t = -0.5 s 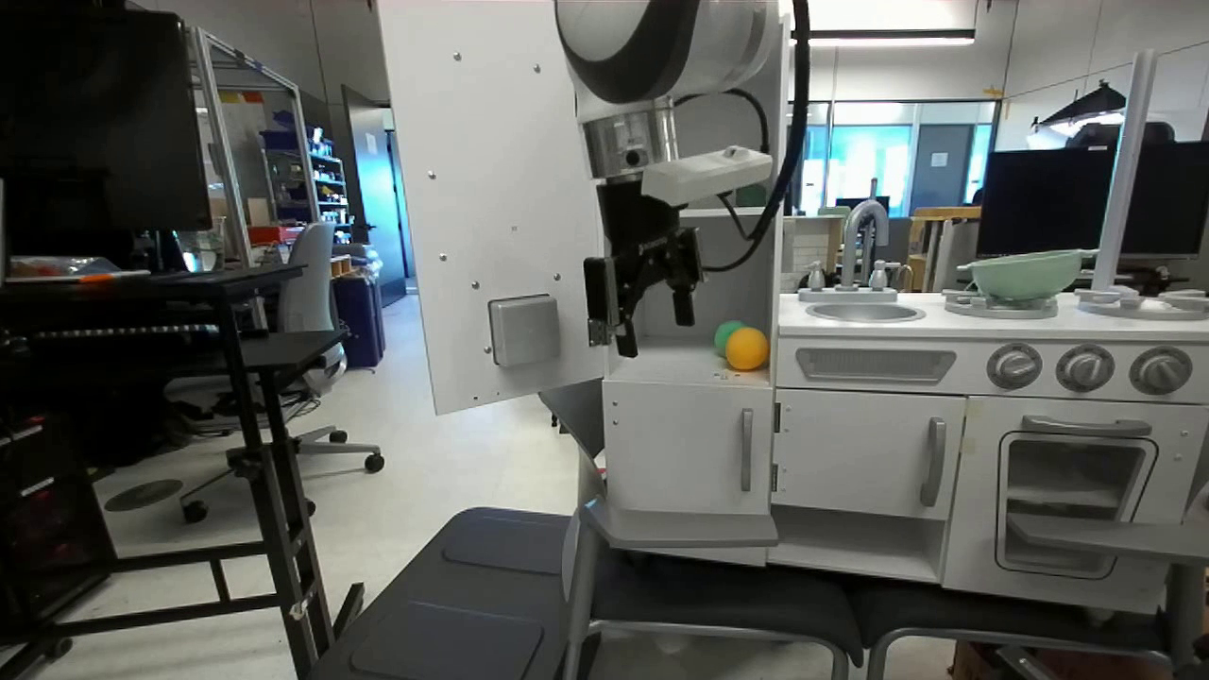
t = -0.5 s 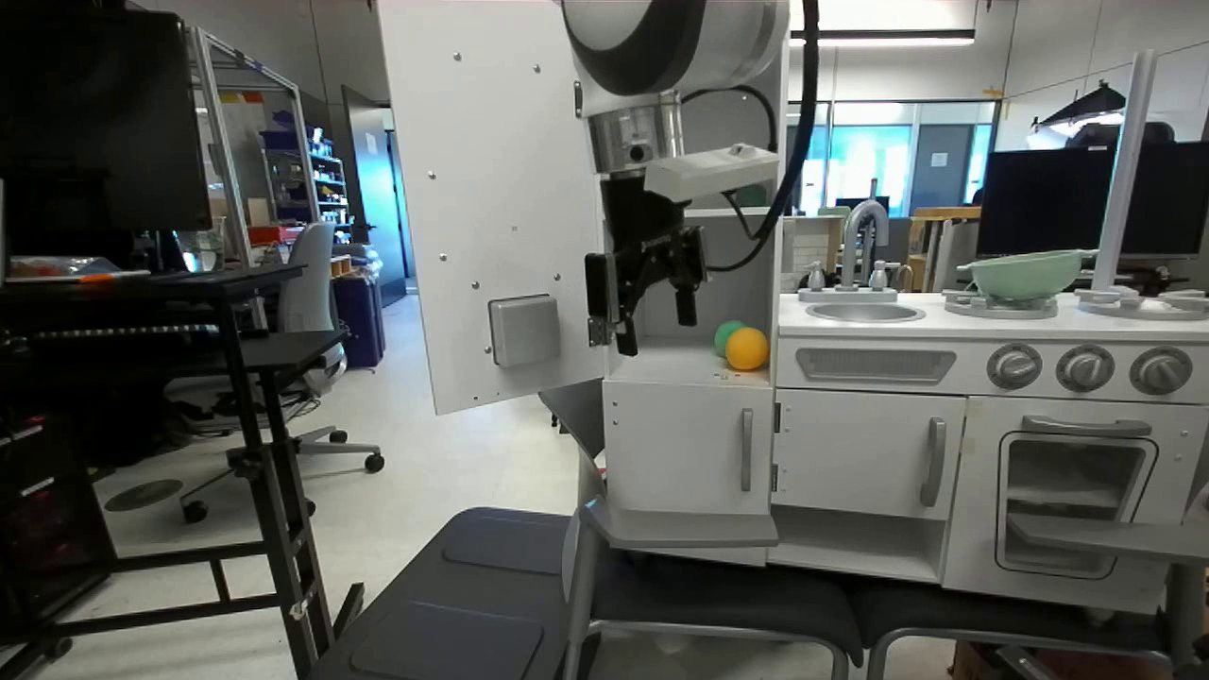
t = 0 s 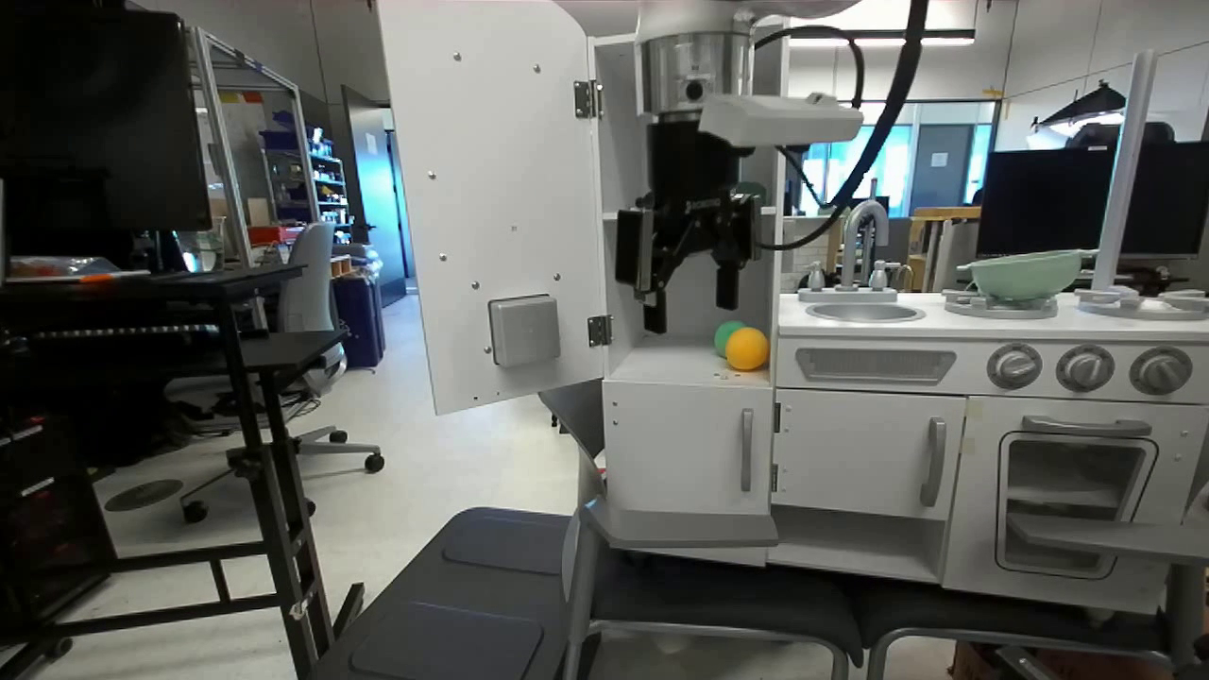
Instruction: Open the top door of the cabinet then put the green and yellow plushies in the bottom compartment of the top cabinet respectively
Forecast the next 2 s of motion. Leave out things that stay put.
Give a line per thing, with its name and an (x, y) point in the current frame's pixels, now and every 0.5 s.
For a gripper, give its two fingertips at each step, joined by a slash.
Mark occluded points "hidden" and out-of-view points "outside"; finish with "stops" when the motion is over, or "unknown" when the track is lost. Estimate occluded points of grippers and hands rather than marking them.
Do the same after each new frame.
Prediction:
gripper: (724, 308)/(659, 331) (851, 264)/(781, 280) (1137, 78)/(1093, 44) outside outside

